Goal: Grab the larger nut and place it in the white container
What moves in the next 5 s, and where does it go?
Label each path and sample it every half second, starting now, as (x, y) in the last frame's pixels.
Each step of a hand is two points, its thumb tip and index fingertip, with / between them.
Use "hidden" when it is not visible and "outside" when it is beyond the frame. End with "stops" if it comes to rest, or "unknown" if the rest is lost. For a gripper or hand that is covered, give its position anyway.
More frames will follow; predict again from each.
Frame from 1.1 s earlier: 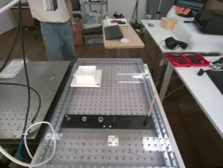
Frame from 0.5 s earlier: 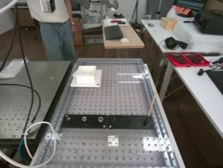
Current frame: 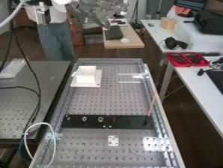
five-fingered robot hand: (108, 27)/(125, 13) (106, 46)/(122, 32) (104, 65)/(120, 52) (102, 84)/(117, 72) (100, 103)/(114, 92) (98, 122)/(112, 112) (98, 134)/(110, 125) (99, 136)/(110, 127) (100, 137)/(111, 128) (101, 136)/(112, 127) (102, 136)/(112, 127)
human hand, bare on the right: (72, 34)/(74, 37) (68, 34)/(70, 37) (65, 35)/(67, 38) (61, 35)/(63, 38) (58, 36)/(60, 39) (54, 36)/(57, 39) (52, 36)/(55, 40) stops

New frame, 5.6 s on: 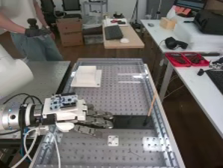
five-fingered robot hand: (102, 136)/(113, 127) (103, 136)/(113, 127) (104, 133)/(113, 123) (104, 113)/(111, 103) (104, 92)/(110, 82) (104, 78)/(108, 68) (103, 68)/(105, 59) (104, 69)/(107, 60) (104, 70)/(109, 62) (104, 70)/(111, 60) (101, 68)/(114, 56)
human hand, in black glove on the left: (45, 36)/(51, 32) (45, 36)/(51, 33) (46, 35)/(51, 32) (46, 28)/(52, 24) (47, 22)/(52, 17) (49, 19)/(54, 15) (52, 20)/(57, 17) (51, 16)/(56, 13) (50, 11)/(55, 8) (50, 9)/(54, 6) outside
human hand, bare on the right: (52, 37)/(55, 40) (52, 37)/(55, 40) (52, 37)/(55, 40) (53, 37)/(55, 41) (53, 38)/(56, 41) outside outside outside outside (60, 35)/(63, 38) outside

